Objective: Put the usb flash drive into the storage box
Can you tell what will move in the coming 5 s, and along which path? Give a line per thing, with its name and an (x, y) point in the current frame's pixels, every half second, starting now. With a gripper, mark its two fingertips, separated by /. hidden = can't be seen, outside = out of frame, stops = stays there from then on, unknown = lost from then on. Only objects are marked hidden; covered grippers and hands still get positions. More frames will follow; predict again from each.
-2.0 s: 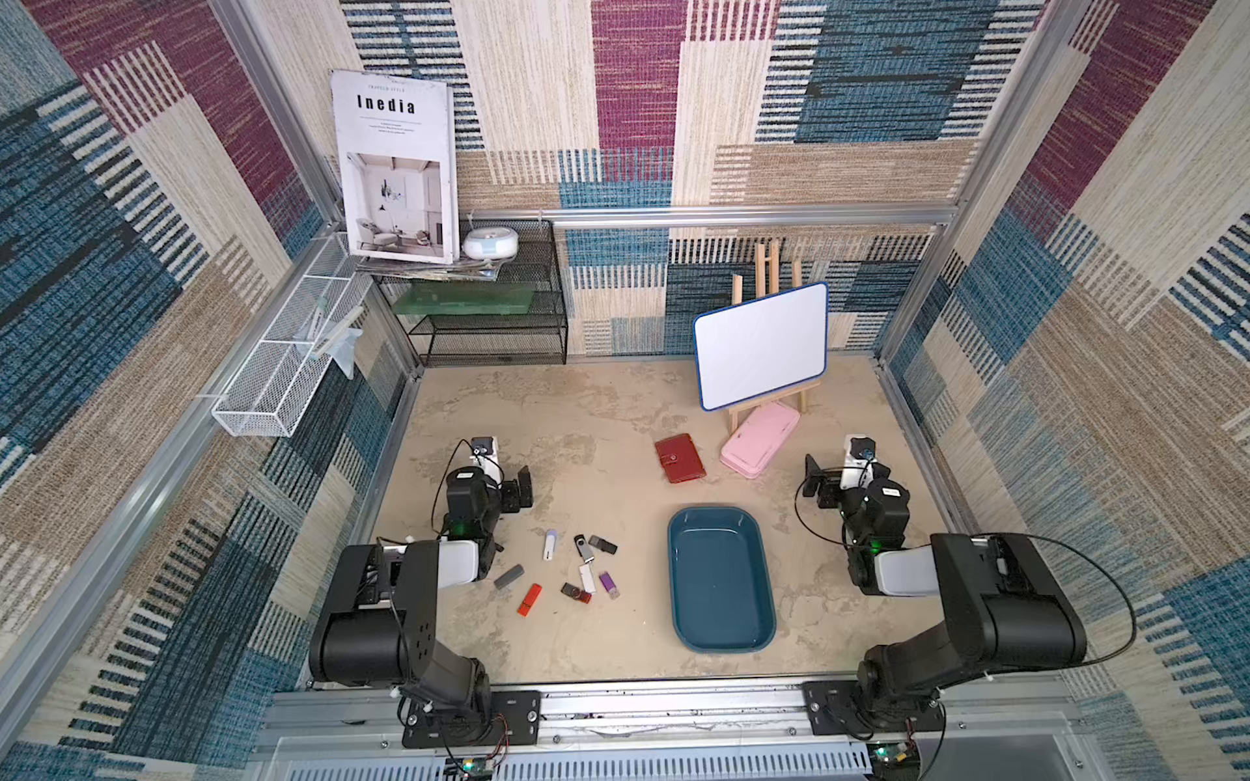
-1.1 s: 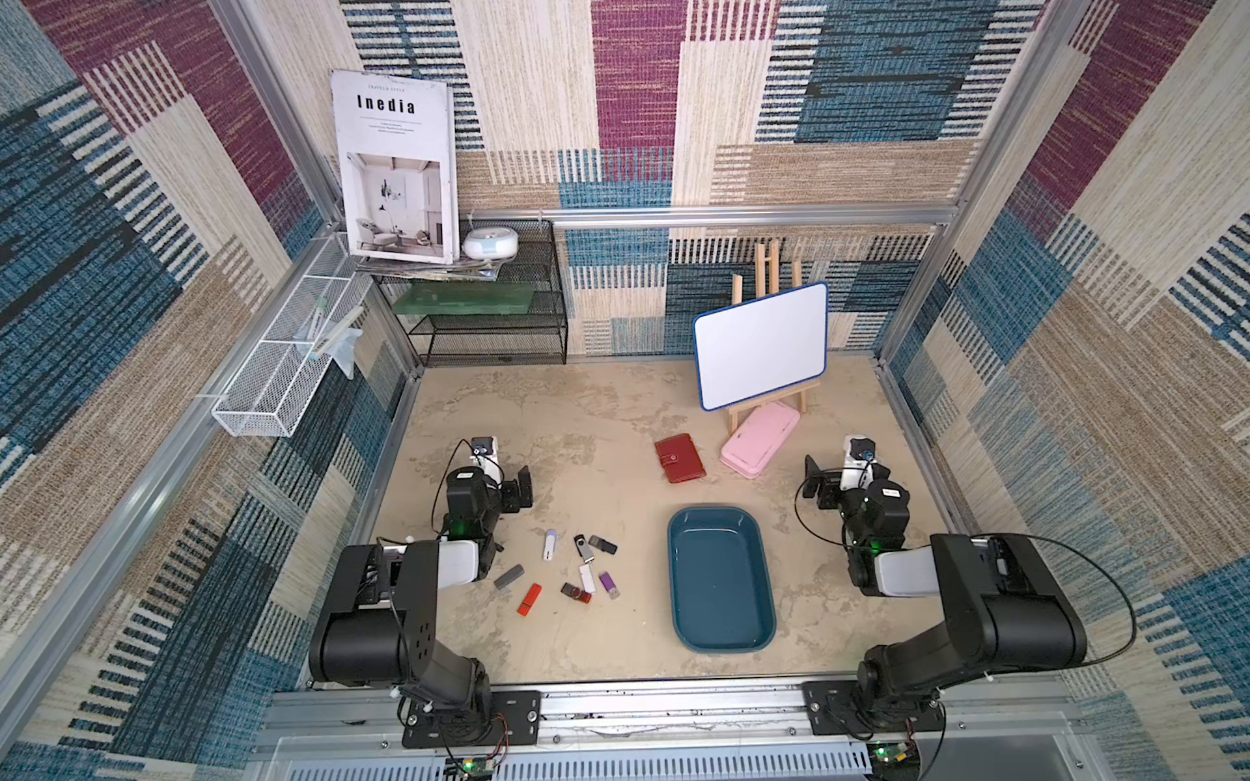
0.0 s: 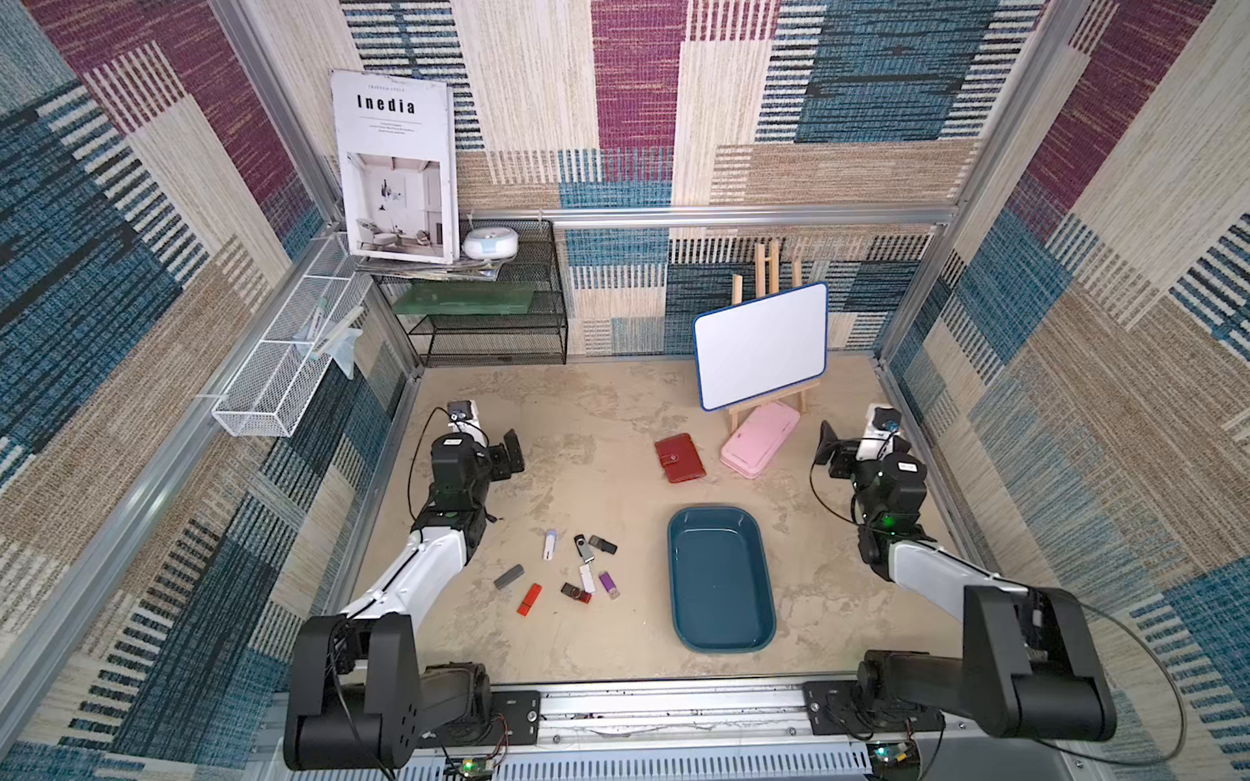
robot's left gripper: (464, 441)/(514, 434) (469, 489)/(508, 464) (490, 574)/(525, 546) (489, 582)/(524, 556) (496, 569)/(529, 550) (506, 583)/(536, 567) (516, 587)/(539, 577) (518, 587)/(540, 578) (523, 596)/(548, 586) stops
robot's right gripper: (826, 423)/(878, 427) (821, 424)/(859, 441) (775, 461)/(811, 465) stops

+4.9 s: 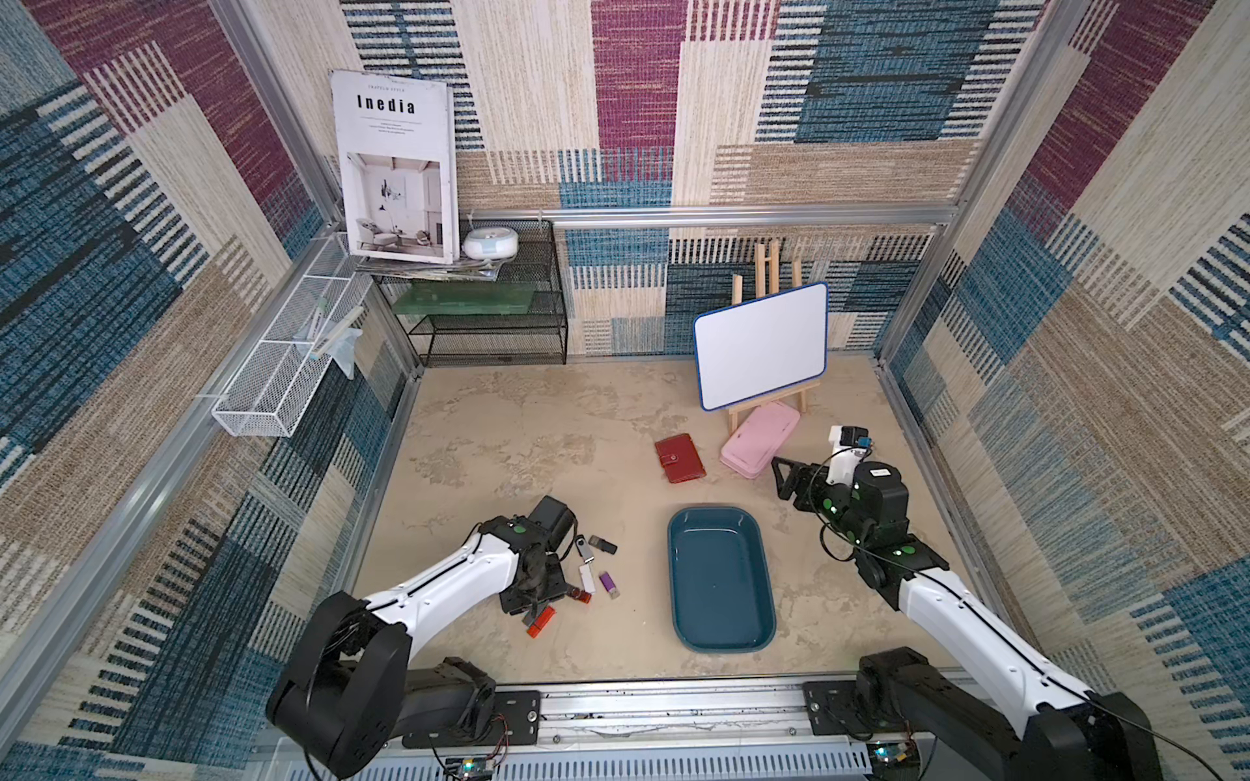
red usb flash drive: (541, 621) (542, 622) (544, 624) (550, 626) (563, 627) (570, 627) (572, 627) (571, 627) hidden hidden (734, 555)
robot's left gripper: (527, 602)/(550, 593) (527, 622)/(553, 614) (530, 626)/(555, 619) (539, 626)/(565, 622) (554, 625)/(580, 622) (559, 625)/(583, 623) (567, 628)/(580, 626) (569, 627)/(580, 625) (578, 614)/(588, 612) (697, 568)/(707, 568) (729, 547)/(739, 547)

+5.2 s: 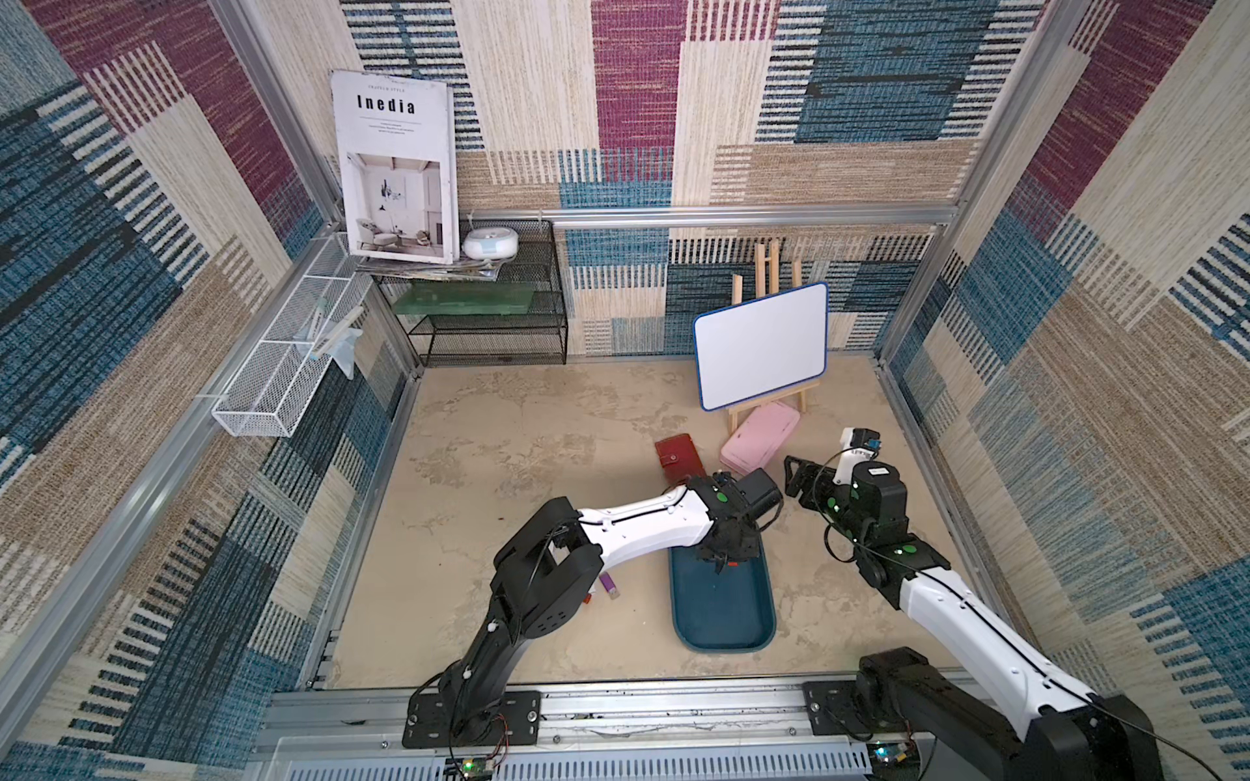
robot's left gripper: (728, 551)/(738, 551) (728, 552)/(746, 551) (686, 530)/(711, 530) (498, 524)/(530, 514) (474, 539)/(505, 527) stops
robot's right gripper: (787, 458)/(826, 470) (786, 460)/(824, 471) (785, 459)/(823, 470) (697, 464)/(724, 464) (594, 551)/(618, 540) (598, 580)/(619, 567) (598, 588)/(617, 576) (600, 586)/(615, 575) (602, 584)/(611, 578) (603, 569)/(611, 564) (669, 526)/(677, 522)

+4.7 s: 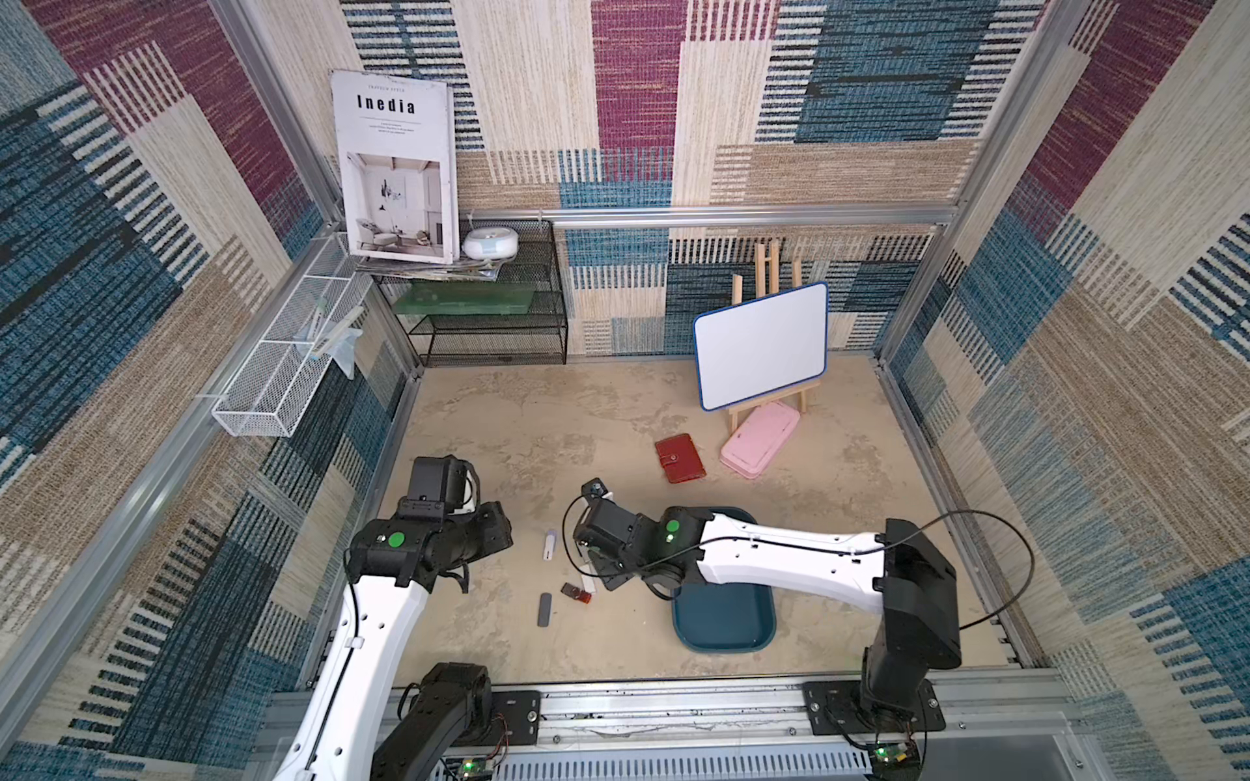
robot's left gripper: (478, 539)/(509, 526) (480, 539)/(511, 526) (481, 539)/(512, 527) (482, 539)/(514, 527) (488, 540)/(519, 529) (527, 567)/(556, 560) (528, 602)/(554, 595) (532, 609)/(555, 602) (537, 613)/(551, 609) (542, 608)/(552, 605) (611, 588)/(622, 588)
robot's right gripper: (605, 552)/(614, 547) (702, 528)/(711, 525) (704, 536)/(712, 535) (713, 545)/(721, 544) (699, 535)/(721, 532) (716, 495)/(744, 489) (738, 492)/(767, 489) (739, 492)/(768, 489) (738, 495)/(767, 492) (740, 497)/(769, 494) (761, 494)/(790, 495)

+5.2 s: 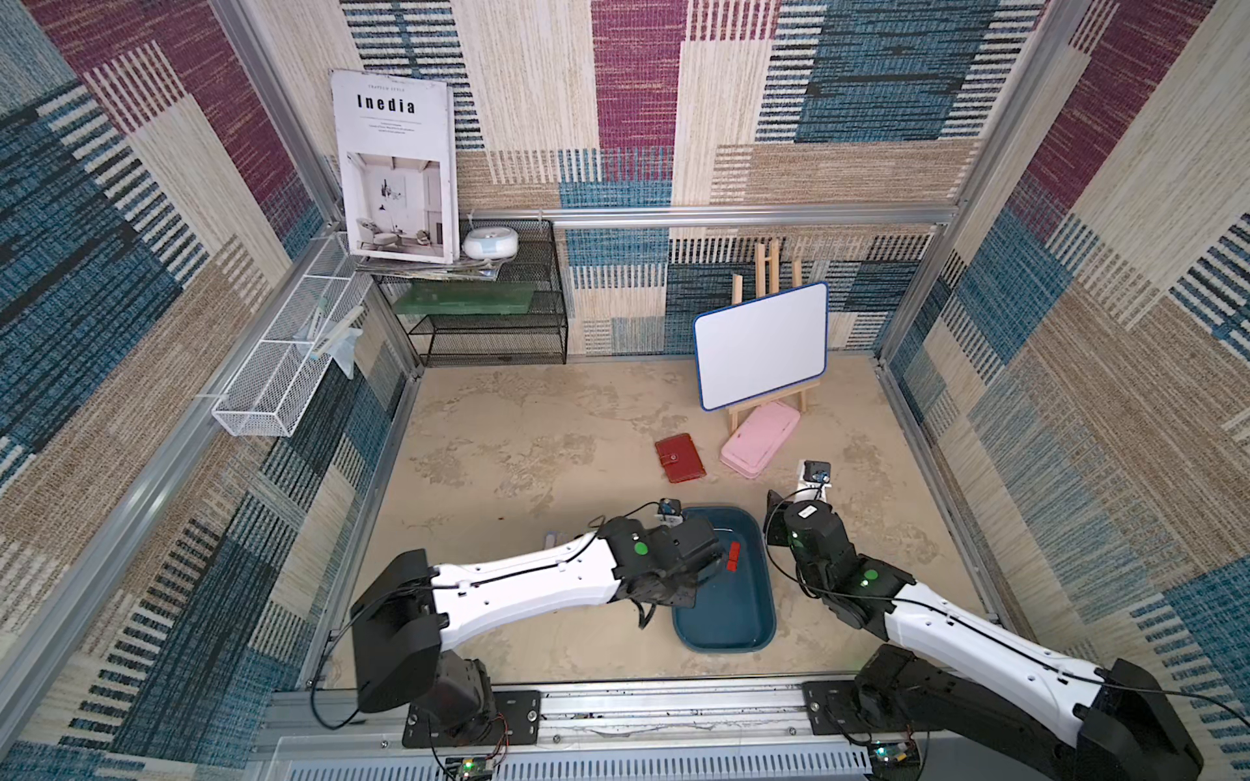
robot's left gripper: (666, 584)/(677, 585) (708, 569)/(718, 570) (699, 559)/(709, 560) (694, 554)/(708, 555) (693, 537)/(713, 539) (567, 522)/(592, 518) (479, 533)/(506, 523) stops
robot's right gripper: (770, 493)/(799, 496) (786, 492)/(815, 498) (788, 493)/(817, 499) (788, 493)/(817, 499) (788, 493)/(817, 499) (759, 490)/(785, 489) (600, 555)/(617, 534) (556, 598)/(570, 572) (559, 605)/(572, 581) (566, 606)/(576, 587) (569, 600)/(575, 589)

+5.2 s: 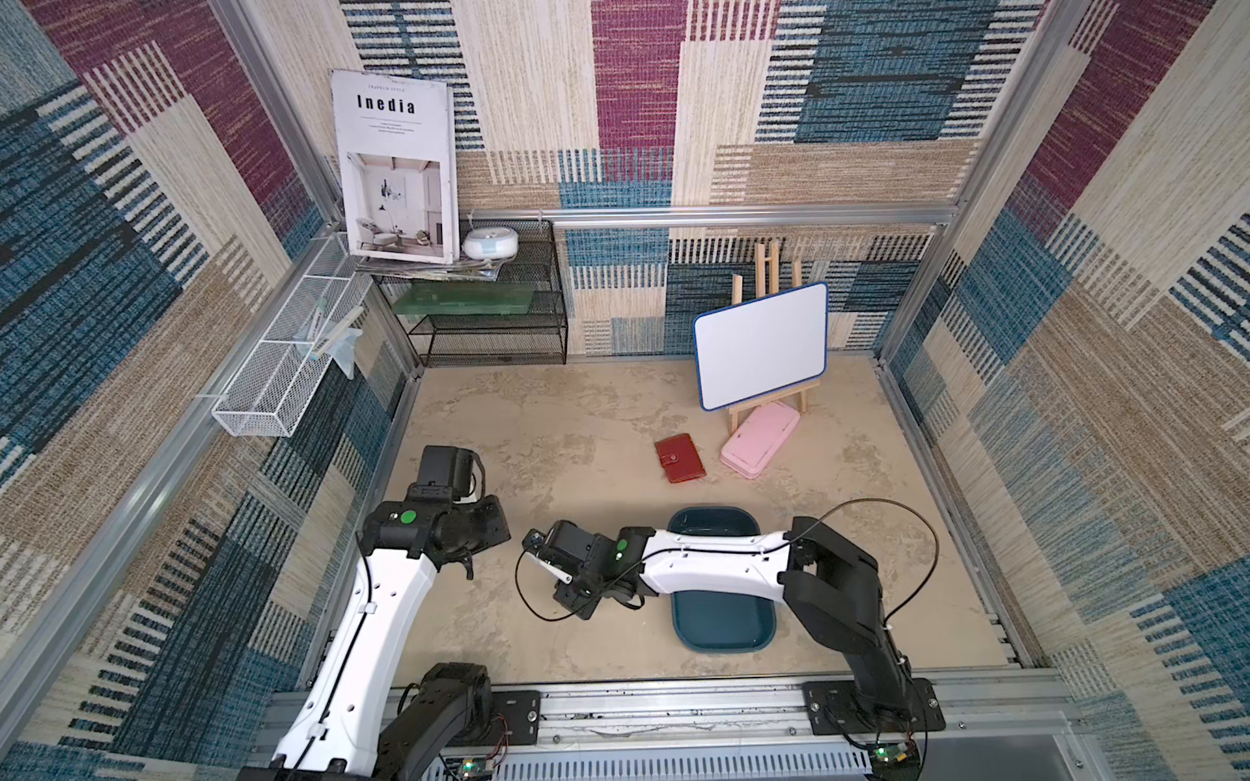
robot's left gripper: (480, 535)/(505, 524) (479, 535)/(505, 524) (480, 535)/(506, 524) (481, 535)/(507, 524) (483, 536)/(509, 525) (484, 536)/(510, 525) (487, 536)/(514, 526) (528, 554)/(552, 547) (541, 553)/(562, 549) stops
robot's right gripper: (564, 594)/(570, 584) (602, 559)/(610, 550) (691, 527)/(701, 524) (682, 546)/(692, 544) (676, 551)/(687, 550) (671, 549)/(688, 549) (675, 536)/(692, 534) (736, 497)/(757, 496) (767, 501)/(789, 502) stops

